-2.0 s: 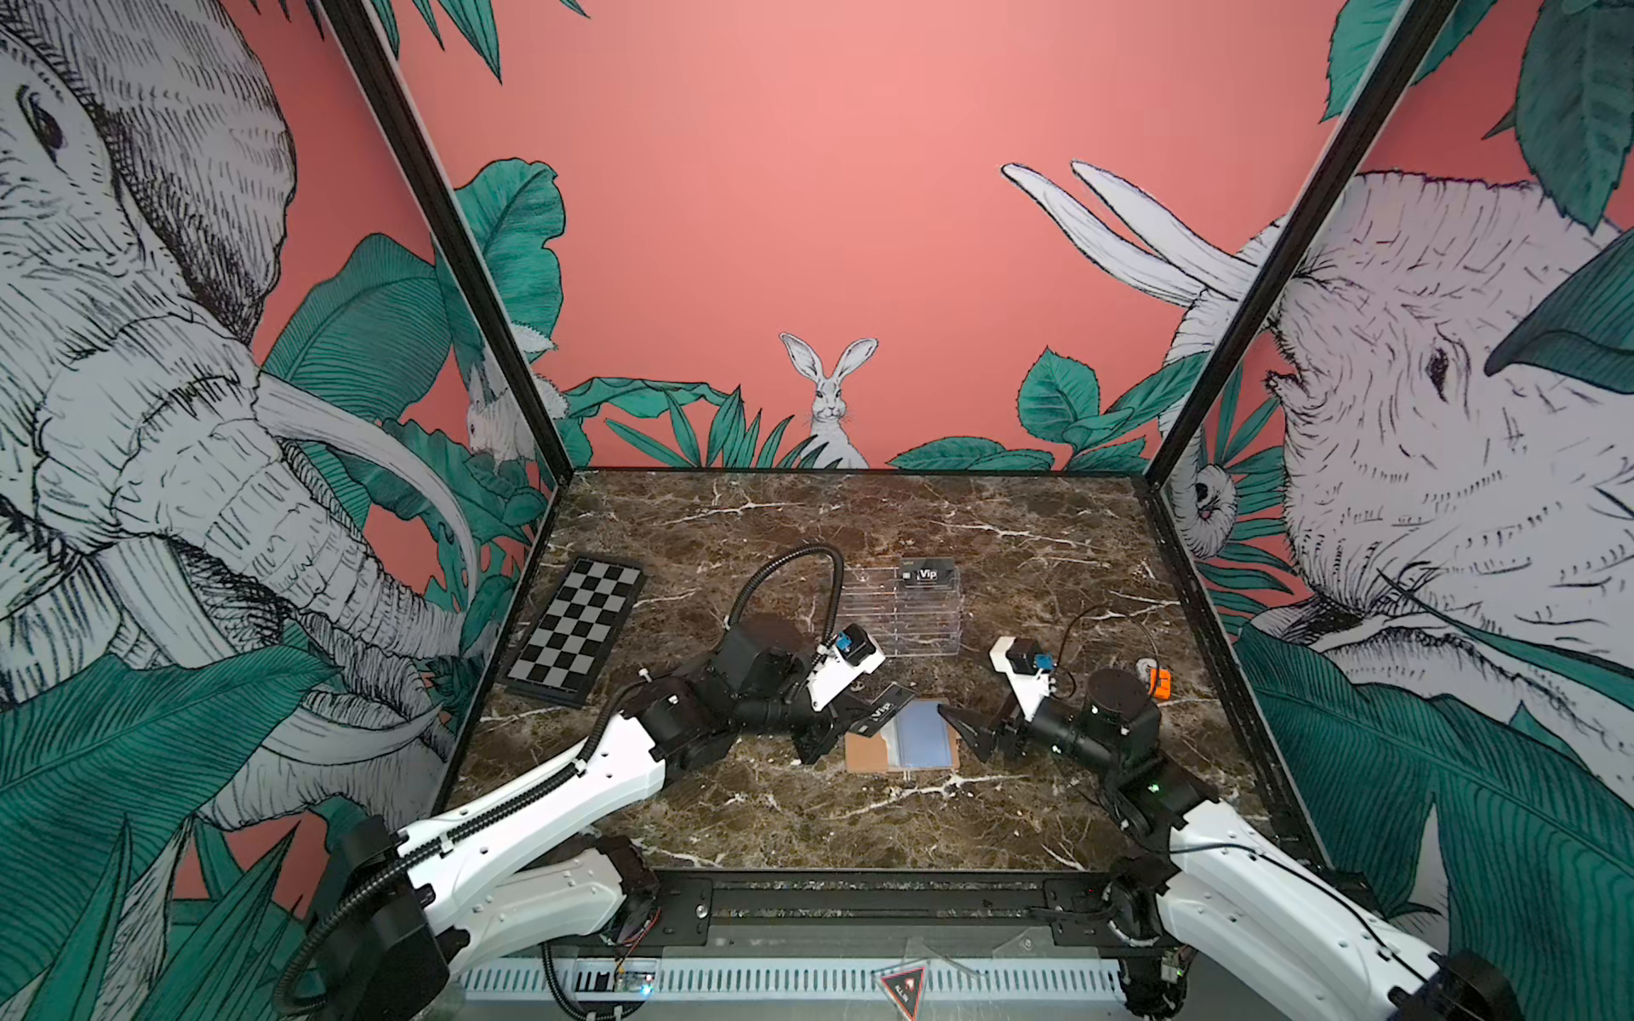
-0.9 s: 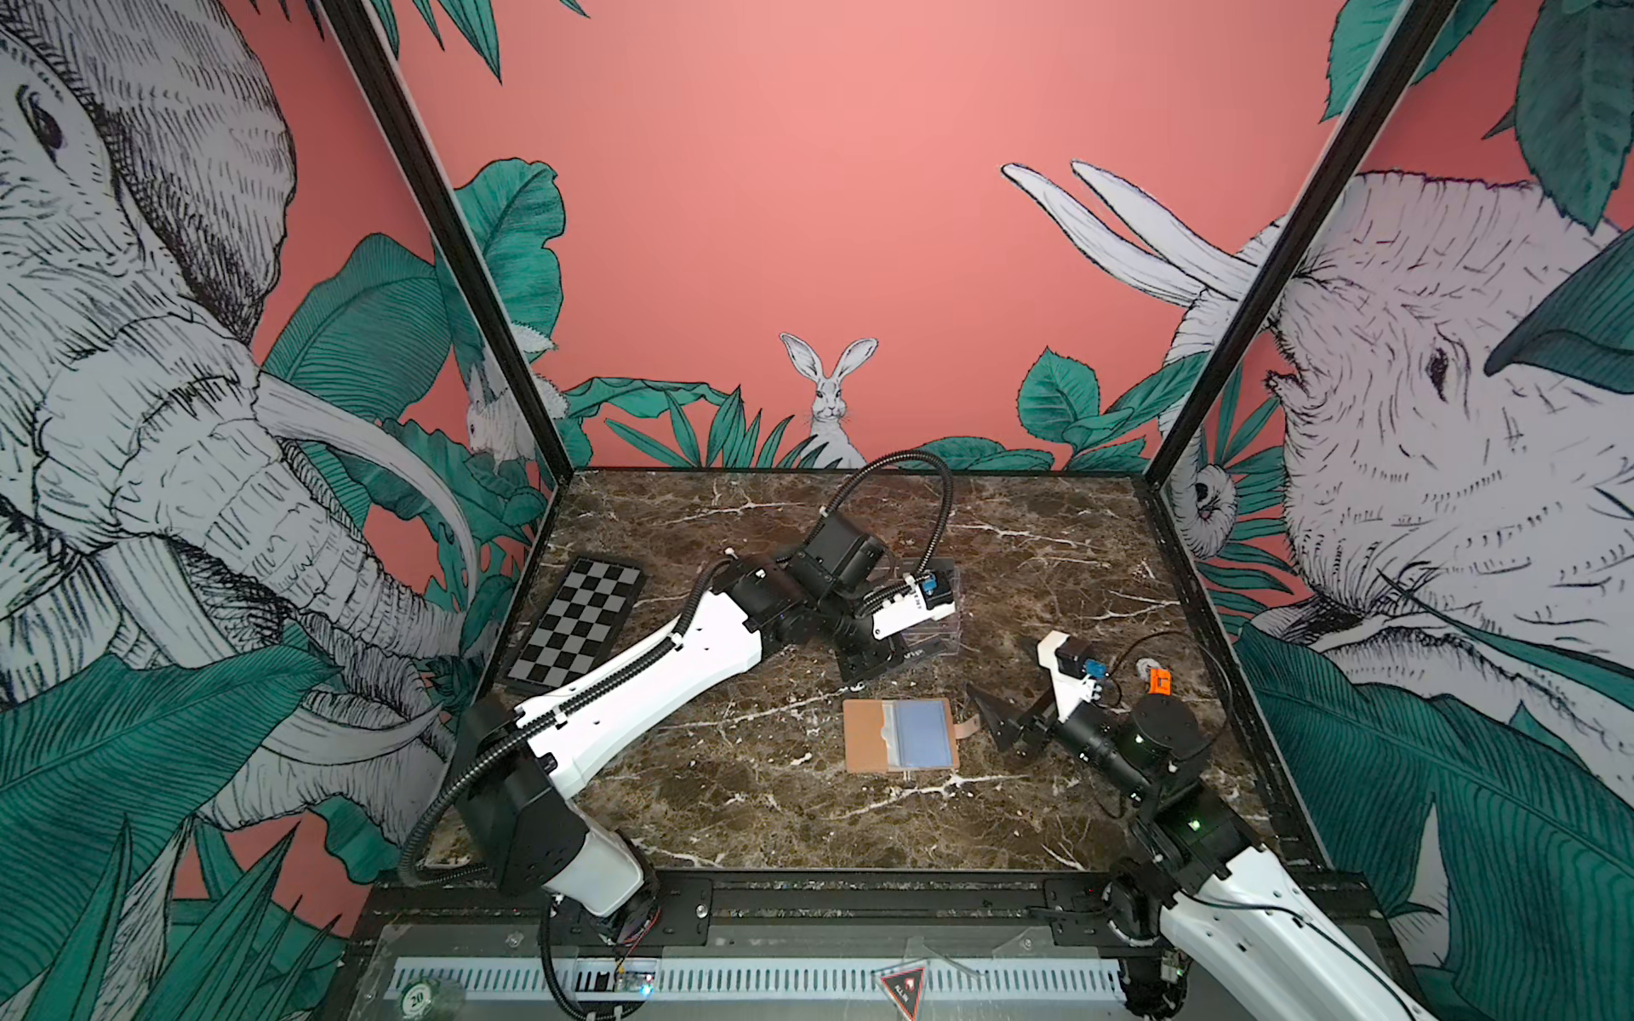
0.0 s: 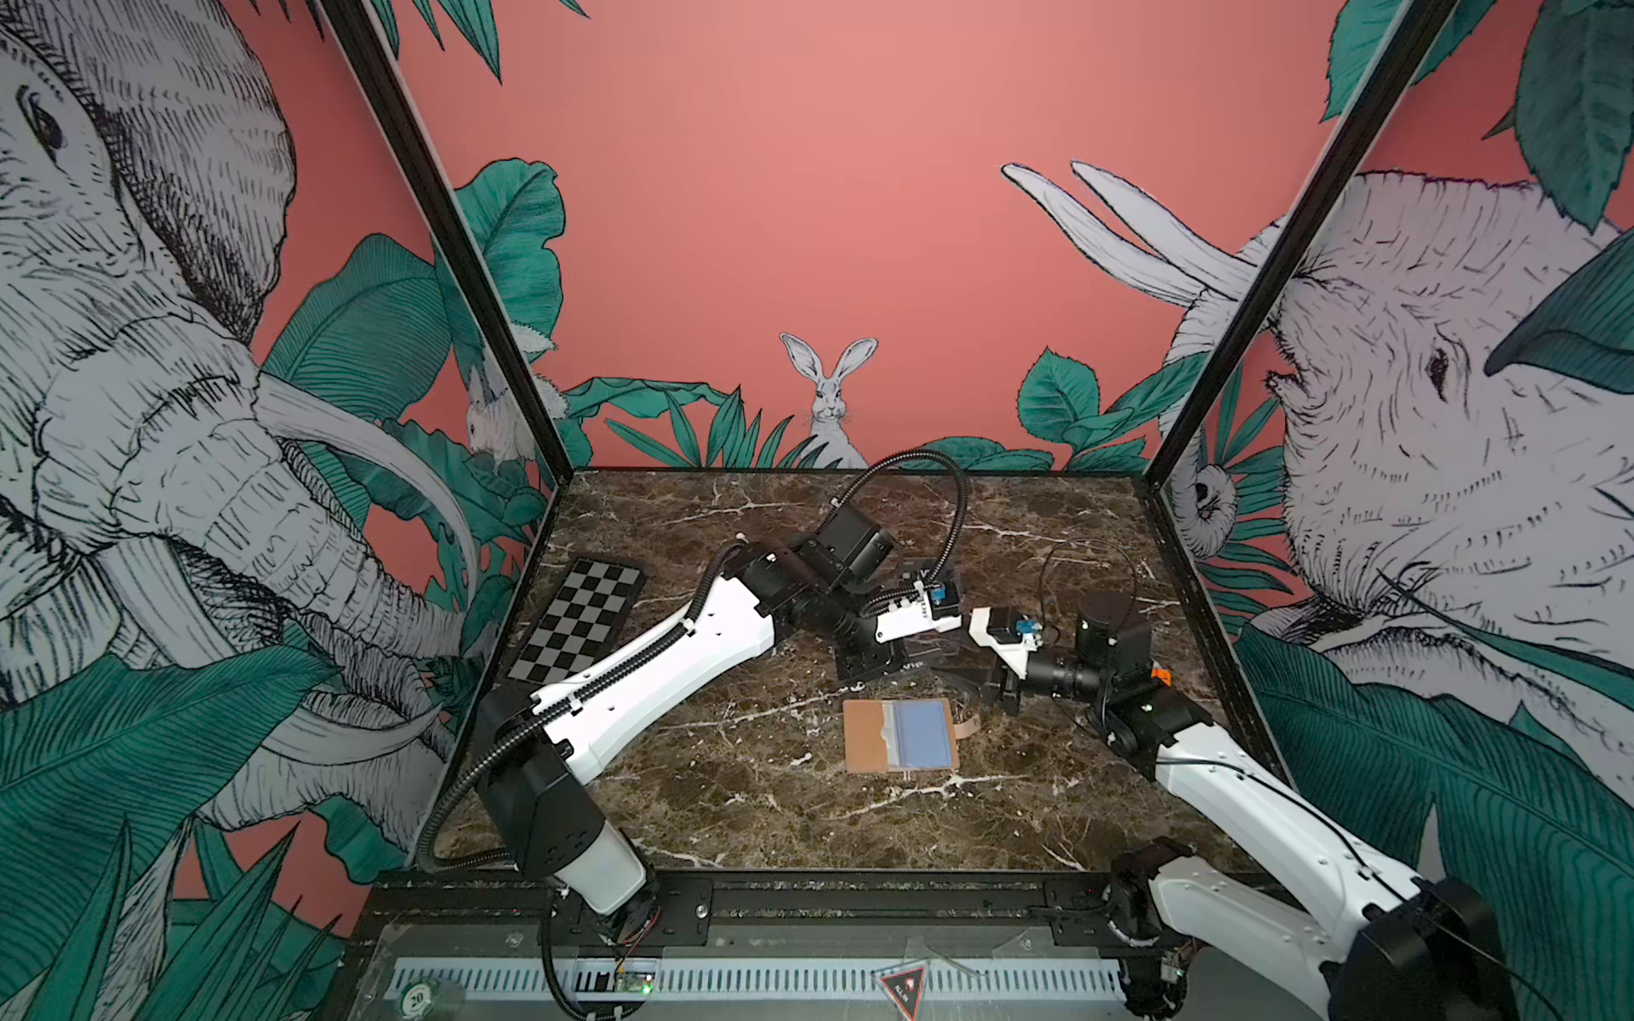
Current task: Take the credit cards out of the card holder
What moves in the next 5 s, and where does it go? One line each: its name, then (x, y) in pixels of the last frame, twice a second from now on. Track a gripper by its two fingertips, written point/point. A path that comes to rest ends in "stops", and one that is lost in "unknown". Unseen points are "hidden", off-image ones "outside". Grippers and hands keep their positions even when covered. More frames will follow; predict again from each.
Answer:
black VIP credit card: (924, 656) (929, 659) (929, 659) (909, 663) stops
robot's left gripper: (906, 661)/(906, 663) (910, 665)/(910, 666) (908, 648)/(913, 677) (868, 637)/(878, 670) (884, 647)/(888, 670) (889, 657)/(891, 667) (890, 666)/(890, 667) (864, 662)/(864, 664) stops
robot's right gripper: (933, 670)/(939, 637) (932, 664)/(933, 660) (932, 666)/(932, 662) (933, 663)/(933, 659) (933, 667)/(933, 663) (933, 668)/(933, 664) (933, 669)/(934, 662) (932, 653)/(940, 597) (919, 657)/(918, 613) (908, 677)/(906, 636) (904, 678)/(903, 649)

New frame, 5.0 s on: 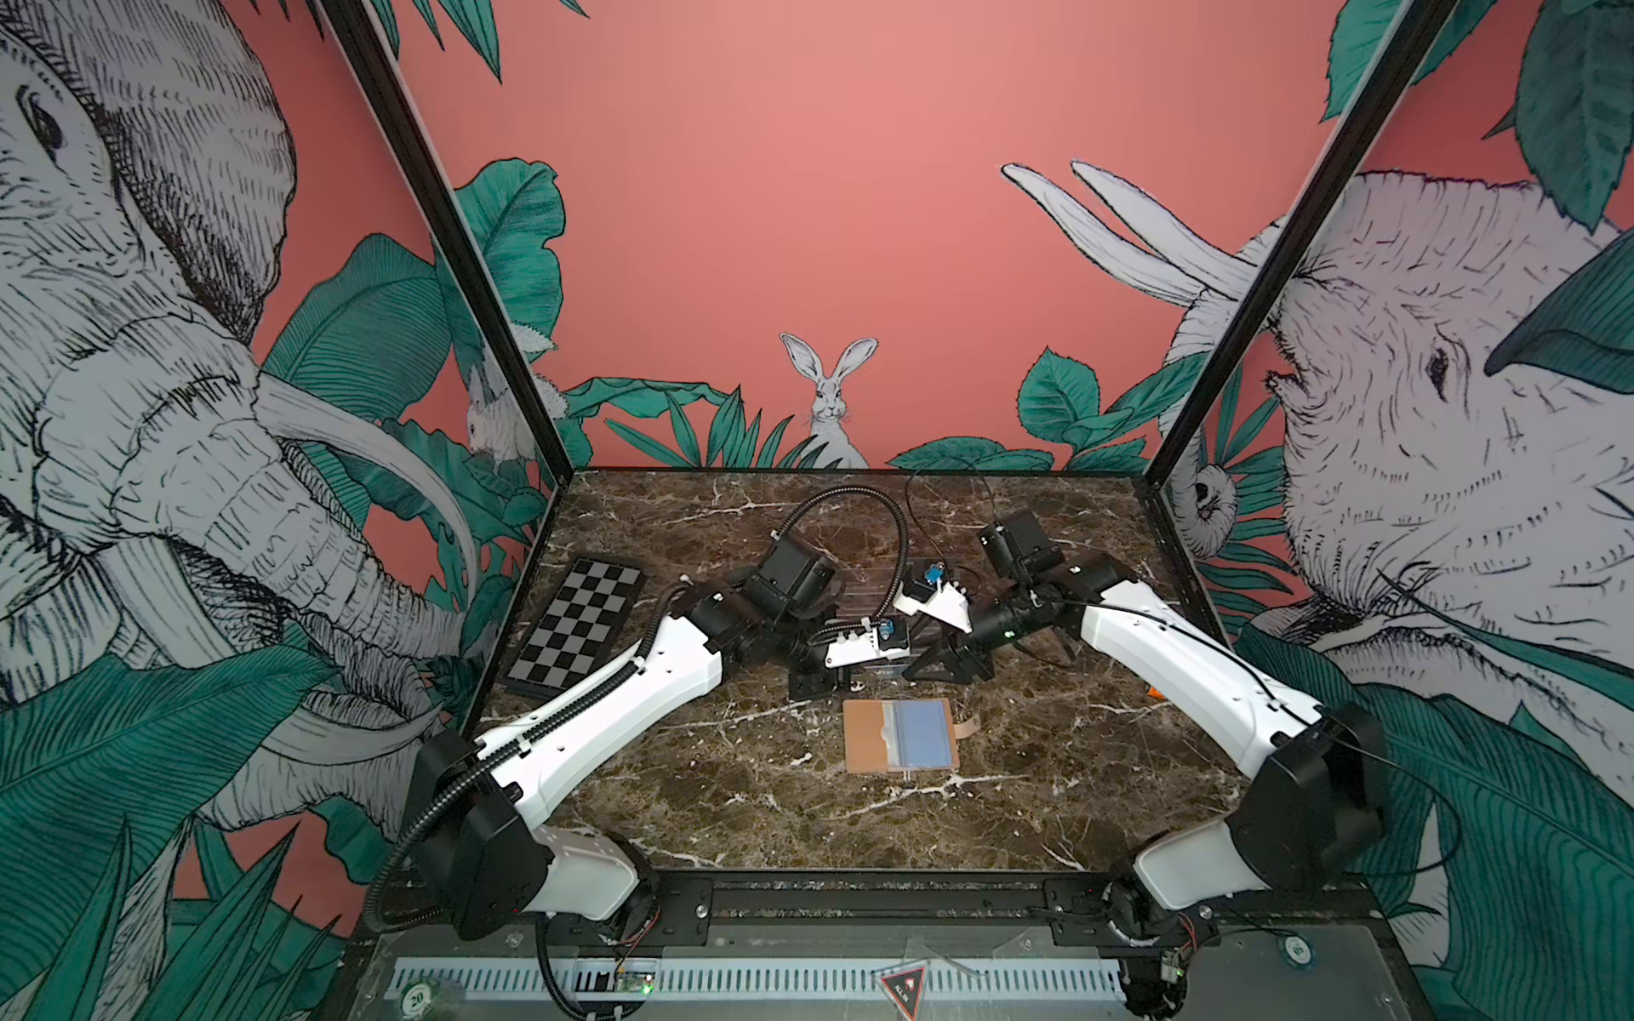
black VIP credit card: (901, 669) (904, 669) (904, 669) (901, 654) (909, 618) (933, 563) (944, 540) (937, 539) (929, 539) (930, 540) (931, 553)
robot's left gripper: (862, 671)/(862, 672) (863, 670)/(863, 672) (863, 665)/(863, 676) (852, 581)/(871, 646) (807, 513)/(854, 584) (790, 511)/(845, 576) (787, 524)/(844, 585) (794, 530)/(849, 591) (804, 544)/(856, 602) stops
robot's right gripper: (904, 678)/(903, 649) (902, 674)/(902, 662) (902, 673)/(902, 670) (915, 664)/(915, 661) (937, 635)/(937, 632) (968, 569)/(969, 566) (967, 543)/(968, 541) (965, 539)/(965, 536) (962, 537)/(962, 534) stops

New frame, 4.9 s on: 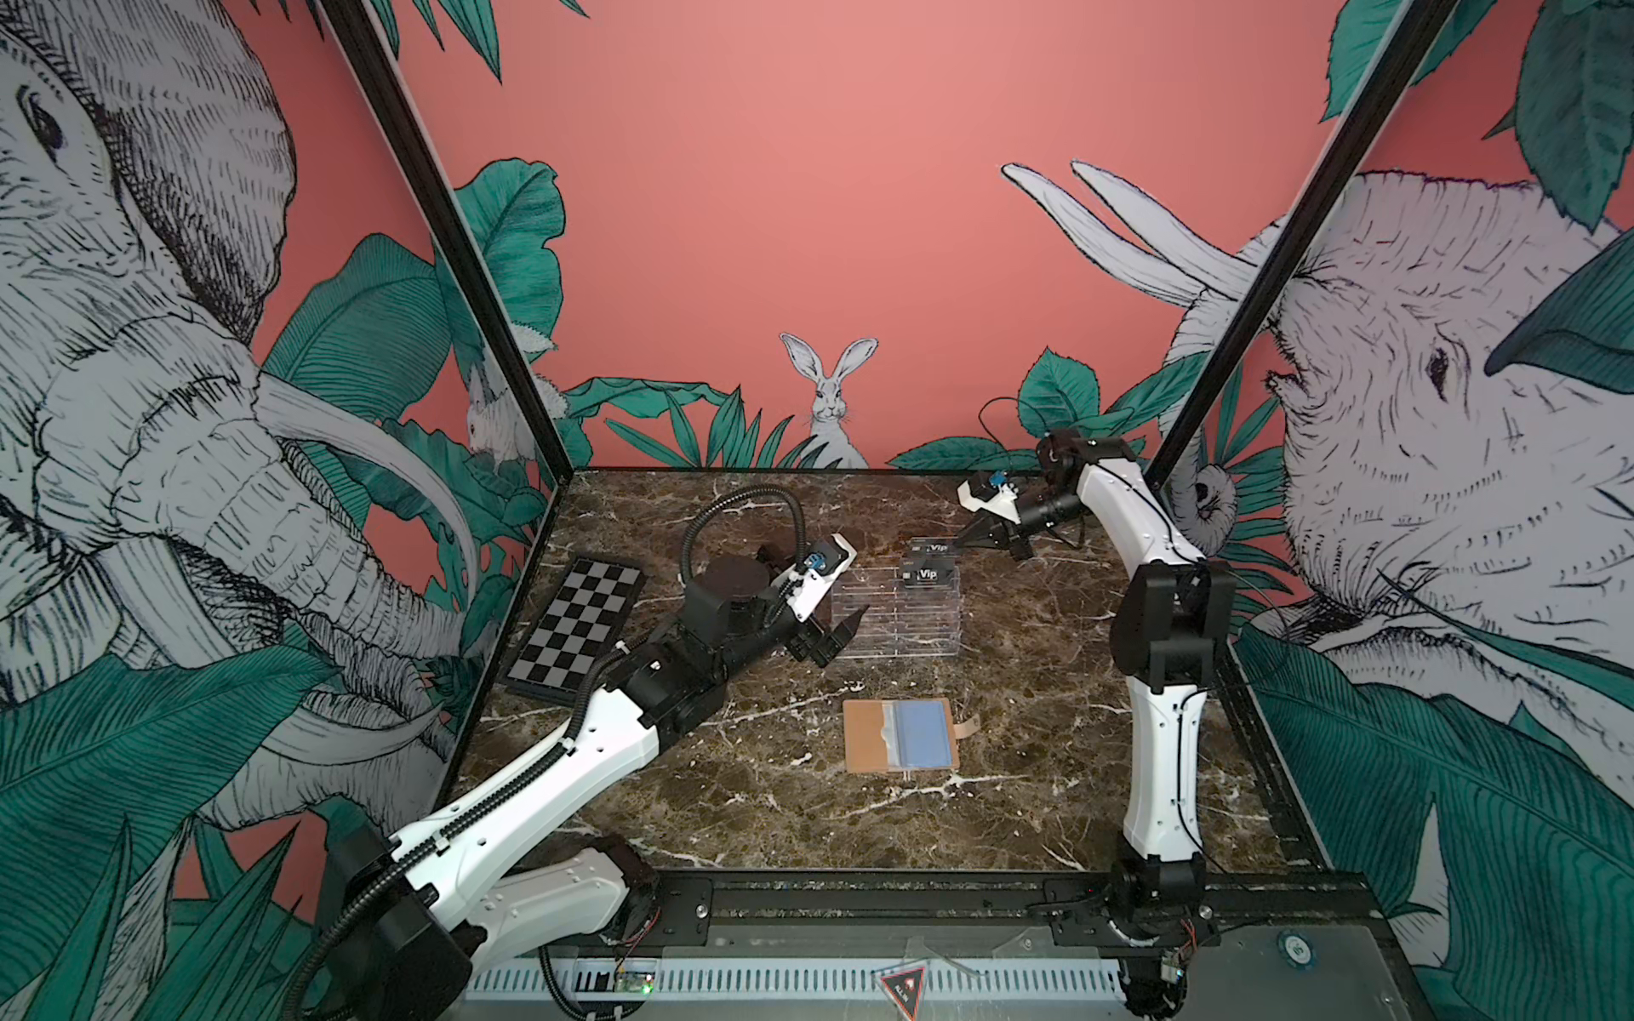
robot's right gripper: (954, 545)/(953, 543) (949, 550)/(948, 547) (944, 556)/(944, 553) (945, 557)/(945, 555) (945, 568)/(944, 562) (945, 564)/(940, 541) (960, 547)/(966, 520) (962, 540)/(978, 518) (956, 549)/(972, 528) (948, 555)/(963, 534) (941, 564)/(958, 545)

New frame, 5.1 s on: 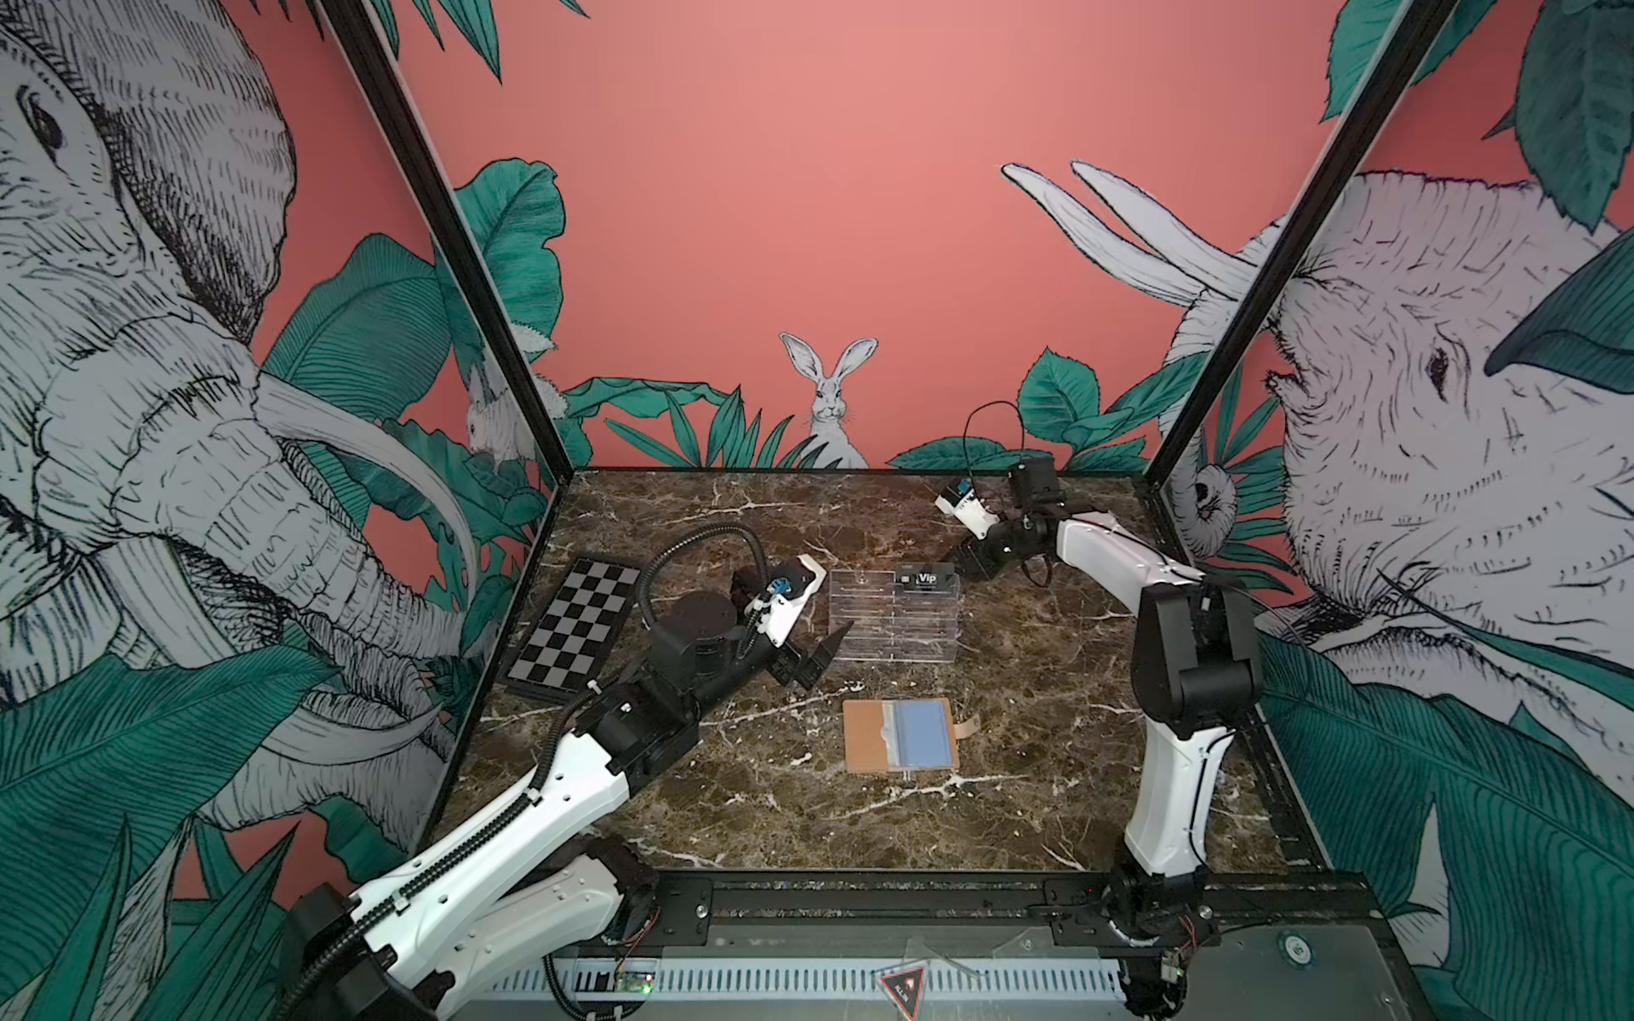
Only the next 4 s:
robot's left gripper: (794, 569)/(849, 623) (792, 570)/(848, 622) (790, 575)/(846, 627) (784, 574)/(841, 627) (784, 578)/(840, 630) (779, 583)/(836, 634) (775, 586)/(833, 637) (715, 575)/(783, 600) (616, 620)/(680, 622)
robot's right gripper: (941, 564)/(958, 545) (947, 570)/(970, 555) (961, 552)/(989, 539) (955, 574)/(984, 561) (957, 572)/(987, 559) (955, 565)/(986, 550) (953, 567)/(986, 552) (1016, 568)/(1077, 553) (1026, 647)/(1086, 636)

